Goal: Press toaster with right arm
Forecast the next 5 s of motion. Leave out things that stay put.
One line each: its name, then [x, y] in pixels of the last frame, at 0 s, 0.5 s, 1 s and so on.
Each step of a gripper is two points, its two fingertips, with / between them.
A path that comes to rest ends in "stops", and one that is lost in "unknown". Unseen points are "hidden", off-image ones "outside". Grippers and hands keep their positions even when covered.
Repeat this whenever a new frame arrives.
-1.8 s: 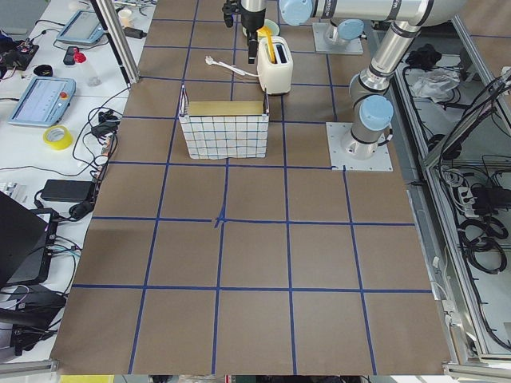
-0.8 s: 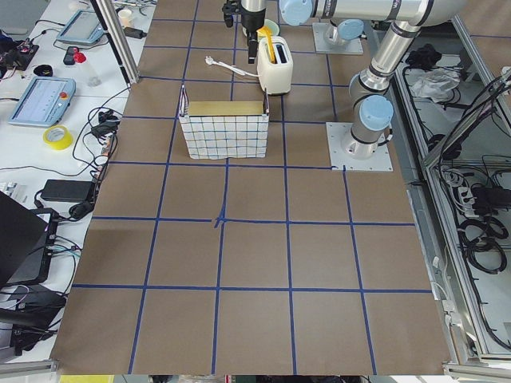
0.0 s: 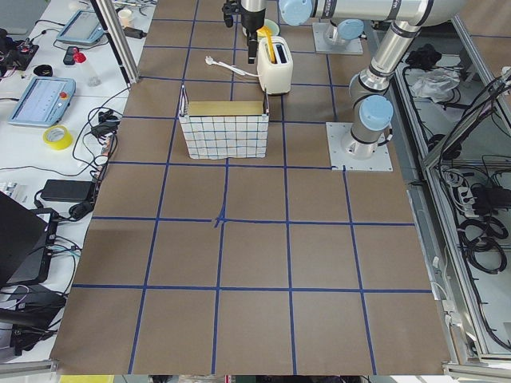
right gripper: outside outside outside [274, 9]/[274, 8] [272, 20]/[272, 18] [270, 26]/[270, 24] [269, 28]/[269, 27] [269, 29]/[269, 28] [269, 31]/[269, 29] [269, 32]/[269, 31] [270, 35]/[270, 34]

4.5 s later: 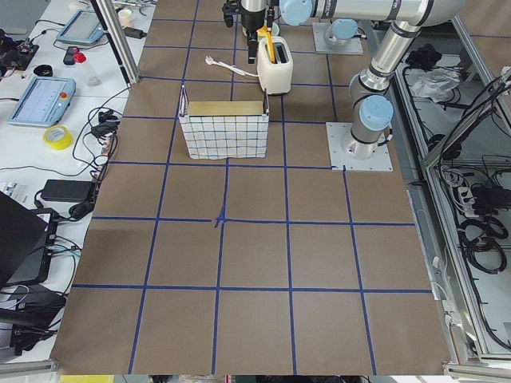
right gripper: [269, 32]/[269, 30] [270, 35]/[270, 34] [271, 39]/[271, 37] [272, 42]/[272, 40] [269, 37]/[269, 35] [266, 33]/[266, 31] outside outside outside outside outside

